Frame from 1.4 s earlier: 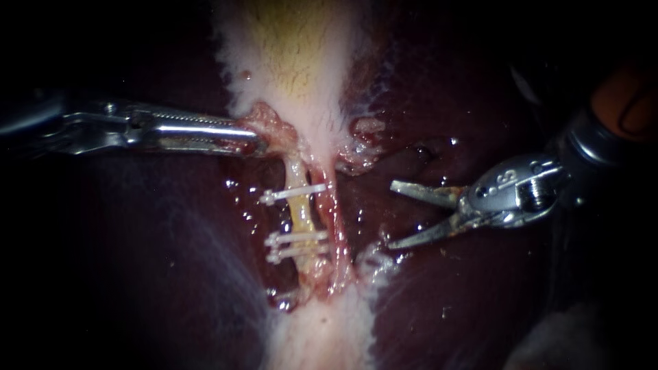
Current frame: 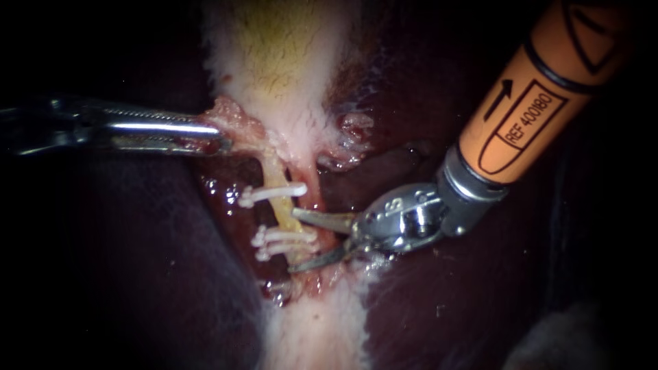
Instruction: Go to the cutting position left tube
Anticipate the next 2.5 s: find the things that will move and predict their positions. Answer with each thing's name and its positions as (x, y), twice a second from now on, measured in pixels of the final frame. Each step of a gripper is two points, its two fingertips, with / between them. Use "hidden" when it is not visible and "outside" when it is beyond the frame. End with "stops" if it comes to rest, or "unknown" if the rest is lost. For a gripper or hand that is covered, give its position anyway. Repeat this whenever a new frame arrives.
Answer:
yellowish tube with white clips: (285, 216) (285, 216) (278, 217) (262, 217) (255, 215) (253, 216)
right gripper: (294, 212)/(289, 270) (291, 208)/(279, 263) (267, 214)/(258, 267) (218, 221)/(218, 272) (198, 209)/(193, 256) (190, 210)/(186, 258)

